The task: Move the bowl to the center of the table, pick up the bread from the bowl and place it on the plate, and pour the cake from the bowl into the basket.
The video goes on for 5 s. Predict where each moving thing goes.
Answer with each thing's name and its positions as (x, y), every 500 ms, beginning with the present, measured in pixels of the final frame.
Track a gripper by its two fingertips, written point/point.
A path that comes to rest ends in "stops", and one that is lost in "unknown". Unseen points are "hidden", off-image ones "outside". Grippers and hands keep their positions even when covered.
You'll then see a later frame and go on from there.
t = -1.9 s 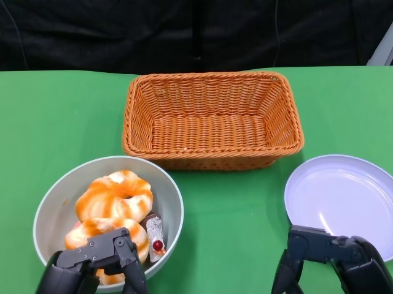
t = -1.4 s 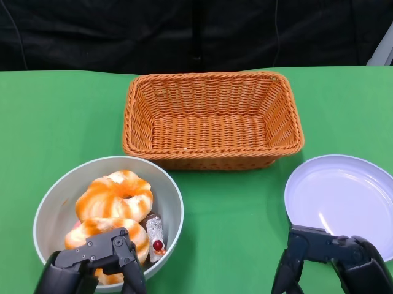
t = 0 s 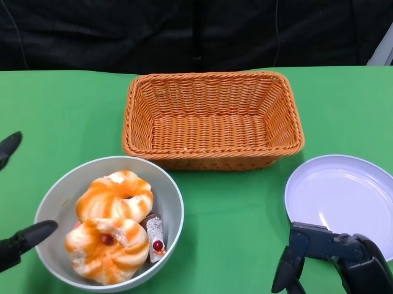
pale gray-green bowl: (108, 224) (108, 224) (108, 224) (125, 224) (152, 225) (177, 225) (195, 227) (212, 229) (224, 230) stops
orange glazed ring bread: (107, 250) (107, 250) (107, 250) (124, 250) (152, 251) (177, 252) (196, 255) (214, 258) (228, 252) (236, 232) (244, 211)
orange glazed ring bread: (115, 200) (115, 200) (115, 200) (129, 201) (153, 201) (176, 202) (193, 204) (210, 207) (223, 199) (231, 177) (238, 155)
chocolate cake slice: (152, 238) (152, 238) (152, 238) (167, 238) (192, 237) (212, 236) hidden hidden hidden hidden (259, 244)
salmon pink cake slice: (93, 236) (93, 236) (93, 236) (108, 236) (132, 237) (154, 238) (171, 240) (188, 242) (198, 244) stops
left gripper: (57, 224)/(20, 133) (60, 216)/(32, 158) (62, 208)/(43, 182) (77, 204)/(63, 196) (99, 203)/(89, 201) (121, 204)/(113, 205) (143, 215)/(130, 207) (164, 226)/(148, 208) (173, 234)/(157, 208) (161, 236)/(153, 205) (150, 238)/(149, 202)
right gripper: (304, 293)/(274, 292) (304, 293)/(274, 291) (304, 293)/(274, 290) (290, 283)/(262, 264) (265, 263)/(240, 222) (245, 249)/(222, 189) (239, 255)/(215, 196) (234, 261)/(208, 202) (236, 255)/(212, 203) (251, 230)/(234, 196) (266, 206)/(255, 189)

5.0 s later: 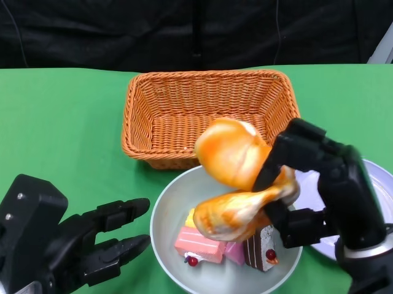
pale gray-green bowl: (227, 230) (227, 230) (227, 230) (227, 230) (227, 230) (227, 230) (227, 230) (224, 223) (218, 204) (217, 154) (220, 123)
orange glazed ring bread: (244, 211) (297, 185) (344, 183) (344, 214) (348, 221) (342, 217) stops
orange glazed ring bread: (238, 155) (295, 137) (348, 145) (351, 179) (349, 199) stops
chocolate cake slice: (259, 244) (259, 244) (259, 244) (259, 244) (259, 244) (259, 244) (259, 244) (260, 233) (256, 204) (248, 139) (238, 99)
salmon pink cake slice: (200, 245) (200, 245) (200, 245) (200, 245) (200, 245) (200, 245) (200, 245) (203, 238) (202, 226) (206, 185) hidden
yellow cake slice: (209, 222) (209, 222) (209, 222) (209, 222) (209, 222) (209, 222) (209, 222) (212, 214) (208, 201) (208, 163) hidden
bright pink cake slice: (239, 239) (239, 239) (239, 239) (239, 239) (239, 239) (239, 239) (239, 239) (243, 228) (242, 212) (242, 160) hidden
left gripper: (150, 238)/(149, 202) (149, 232)/(149, 194) (148, 230)/(148, 193) (149, 230)/(149, 191) (155, 253)/(160, 179) (144, 283)/(167, 204) (154, 273)/(173, 233) (162, 257)/(162, 231) (165, 258)/(150, 225) (176, 233)/(146, 189) (194, 191)/(174, 147)
right gripper: (266, 206)/(255, 189) (317, 179)/(308, 160) (357, 176)/(346, 159) (346, 204)/(332, 183) (334, 211)/(329, 148) (332, 203)/(333, 136) (319, 190)/(327, 123) (309, 194)/(315, 118) (319, 224)/(318, 167) (327, 276)/(308, 245) (327, 293)/(300, 280)

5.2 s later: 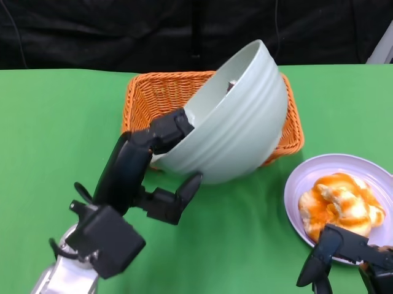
pale gray-green bowl: (221, 116) (203, 111) (185, 106) (174, 102) (191, 102) (192, 112) (207, 163) (213, 208) (187, 218) (176, 213) (183, 212)
chocolate cake slice: (234, 91) hidden hidden hidden hidden hidden hidden (182, 132) (180, 126) (179, 121) (177, 119)
salmon pink cake slice: hidden hidden hidden hidden (189, 164) hidden hidden hidden (182, 148) (177, 143) (174, 142)
yellow cake slice: hidden hidden hidden hidden hidden hidden hidden hidden (205, 145) (201, 141) (198, 140)
bright pink cake slice: hidden hidden hidden hidden hidden hidden hidden (165, 121) (165, 113) (164, 107) (163, 106)
orange wicker basket: (212, 119) (213, 119) (214, 120) (213, 121) (209, 127) (208, 126) (209, 127) (209, 126) (207, 121) (206, 117) (204, 116)
left gripper: (201, 175)/(189, 132) (179, 151)/(174, 119) (158, 127)/(159, 105) (146, 107)/(150, 96) (170, 106)/(159, 101) (178, 133)/(160, 116) (179, 208)/(178, 189) (173, 272)/(187, 254) (147, 278)/(161, 272) (136, 270)/(153, 263) (149, 275)/(178, 242)
right gripper: (325, 293)/(298, 285) (322, 293)/(295, 286) (319, 293)/(291, 288) (316, 293)/(289, 289) (316, 293)/(289, 289) (317, 293)/(290, 287) (324, 293)/(296, 278) (329, 293)/(301, 270) (327, 293)/(302, 271) (323, 293)/(297, 278) (313, 293)/(287, 279)

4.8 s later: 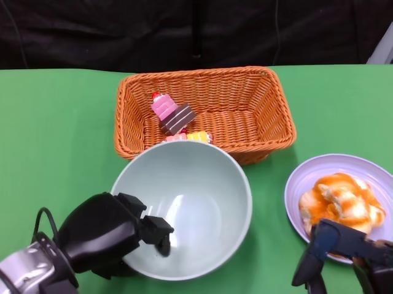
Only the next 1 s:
left gripper: (139, 267)/(165, 255) (165, 286)/(198, 222) (158, 293)/(197, 233)
right gripper: (319, 293)/(294, 284) (304, 293)/(276, 270) (294, 293)/(263, 270)

